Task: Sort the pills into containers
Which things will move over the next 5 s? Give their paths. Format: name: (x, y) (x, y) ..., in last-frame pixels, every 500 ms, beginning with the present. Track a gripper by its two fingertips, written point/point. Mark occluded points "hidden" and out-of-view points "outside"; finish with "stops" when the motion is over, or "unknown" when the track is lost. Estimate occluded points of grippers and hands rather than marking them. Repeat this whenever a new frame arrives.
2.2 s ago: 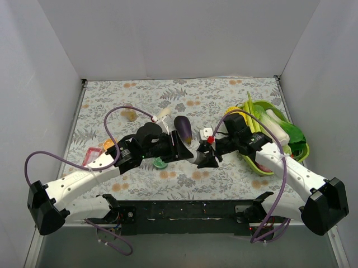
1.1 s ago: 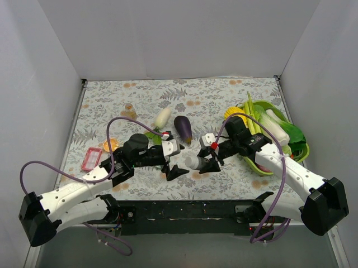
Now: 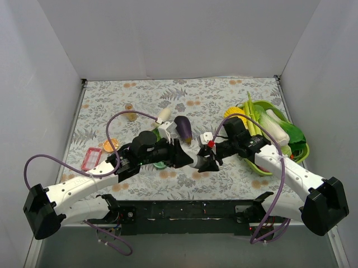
robot's left gripper: (187, 158)/(193, 160) (184, 164)/(197, 154) (174, 161)/(184, 176) (187, 152)/(191, 172) (191, 159)/(193, 167) (188, 161)/(193, 163) (188, 164)/(193, 160) (184, 162)/(188, 158) (177, 161)/(181, 157) (145, 155)/(151, 152) (127, 145)/(132, 140)

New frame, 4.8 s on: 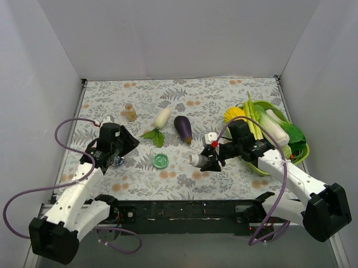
white pill bottle: (200, 161) (200, 161) (200, 161) (201, 156) (227, 77) (234, 87) (221, 106) (187, 158) (181, 166) (178, 162) (175, 160)
robot's left gripper: (131, 146)/(137, 141) (128, 147)/(135, 142) (126, 149)/(138, 142) (150, 137)/(158, 138) (152, 139)/(159, 142) (149, 140)/(157, 144) (146, 141)/(156, 144) (137, 137)/(150, 137) (129, 136)/(144, 137) (121, 134)/(137, 133) (117, 135)/(134, 132)
robot's right gripper: (200, 169)/(198, 158) (200, 169)/(199, 157) (200, 169)/(199, 158) (200, 167)/(198, 156) (216, 89)/(221, 78) (240, 77)/(250, 63) (207, 123)/(211, 107) (187, 169)/(185, 156) (182, 173)/(180, 163) (177, 167)/(177, 157) (178, 167)/(177, 157)

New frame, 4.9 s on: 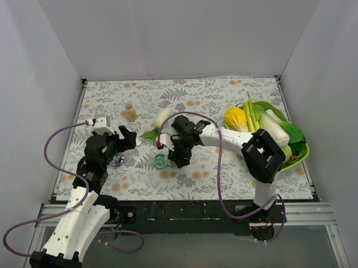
white pill bottle: (176, 160) (174, 159) (172, 158) (171, 157) (171, 156) (171, 156) (171, 156) (182, 153) (192, 157) (198, 157) (199, 159)
robot's left gripper: (118, 134)/(135, 132) (114, 135)/(133, 132) (113, 135)/(133, 132) (113, 135)/(132, 131) (113, 135)/(132, 131) (113, 135)/(132, 131) (114, 135)/(133, 132) (123, 140)/(140, 134) (127, 146)/(142, 140) (131, 146)/(144, 144) (134, 142)/(141, 142)
robot's right gripper: (178, 167)/(177, 158) (178, 167)/(177, 158) (177, 165)/(177, 156) (177, 163)/(176, 154) (178, 164)/(177, 155) (178, 164)/(177, 155) (176, 164)/(176, 154) (183, 161)/(183, 150) (190, 164)/(190, 151) (194, 165)/(195, 151) (195, 164)/(197, 150)

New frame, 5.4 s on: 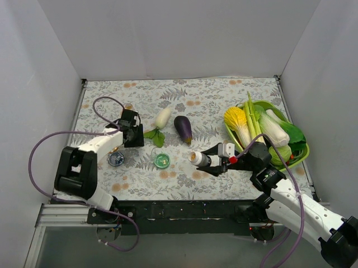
white pill bottle: (200, 160) (201, 164) (202, 167) (203, 167) (204, 166) (205, 164) (206, 164) (205, 163) (205, 162) (205, 170) (204, 172)
white bottle cap: hidden (158, 142) (166, 148) (178, 154) (182, 155) (184, 156) (189, 156) (194, 158) (197, 159) (197, 166) (197, 167)
robot's left gripper: (135, 146)/(142, 145) (149, 143)/(155, 142) (165, 150)/(168, 149) (177, 154)/(180, 154) (181, 155)/(185, 155) (183, 157)/(187, 157) (185, 155)/(190, 154) (192, 158)/(197, 157) (194, 158)/(199, 157) (195, 162)/(200, 163) (194, 169)/(197, 173)
robot's right gripper: (196, 167)/(197, 154) (198, 172)/(198, 158) (200, 174)/(200, 161) (201, 174)/(201, 161) (202, 173)/(203, 161) (203, 171)/(204, 159) (203, 172)/(205, 160) (201, 170)/(203, 158) (201, 170)/(203, 159) (201, 176)/(203, 165) (200, 184)/(198, 176)

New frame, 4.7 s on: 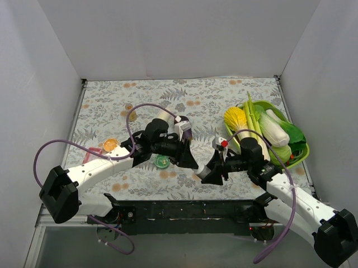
white pill bottle: (205, 173) (204, 171) (203, 170) (207, 159) (209, 154) (209, 153) (209, 153) (210, 155) (209, 157) (206, 168) (204, 169)
white bottle cap: (197, 168) (197, 166) (195, 165) (196, 157) (199, 151) (199, 151) (198, 151) (199, 152) (200, 153) (198, 164) (198, 164)
robot's left gripper: (195, 165)/(198, 167) (192, 171)/(197, 177) (185, 165)/(190, 175) (176, 156)/(186, 160) (179, 151)/(188, 146) (181, 150)/(192, 142) (188, 150)/(203, 144) (193, 152)/(202, 149) (197, 153)/(203, 152) (196, 160)/(200, 163) (187, 149)/(196, 162)
robot's right gripper: (200, 180)/(200, 171) (200, 179)/(198, 170) (200, 179)/(198, 169) (203, 167)/(204, 154) (206, 160)/(208, 148) (206, 159)/(209, 147) (206, 160)/(208, 148) (206, 161)/(208, 149) (205, 163)/(208, 151) (202, 175)/(203, 164) (201, 177)/(200, 168)

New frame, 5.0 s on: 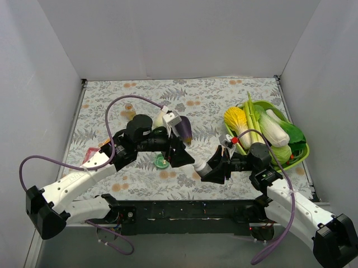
white pill bottle: (204, 169) (205, 167) (208, 154) (209, 154) (209, 155) (207, 161) (203, 171) (204, 164) (209, 154) stops
white bottle cap: (197, 164) (197, 162) (198, 151) (199, 150) (199, 151) (198, 157) (195, 166) (195, 159) (199, 151) stops
robot's left gripper: (186, 147)/(195, 161) (177, 143)/(186, 156) (182, 148)/(195, 145) (189, 150)/(200, 146) (196, 152)/(203, 150) (196, 156)/(200, 159) (191, 159)/(193, 173) (179, 149)/(189, 151) (187, 155)/(197, 148) (195, 155)/(204, 149) (199, 154)/(203, 151)
robot's right gripper: (201, 177)/(200, 168) (202, 176)/(201, 166) (204, 162)/(207, 150) (206, 161)/(208, 149) (205, 161)/(208, 150) (203, 169)/(204, 158) (202, 181)/(199, 172) (202, 167)/(202, 155) (206, 159)/(208, 147) stops

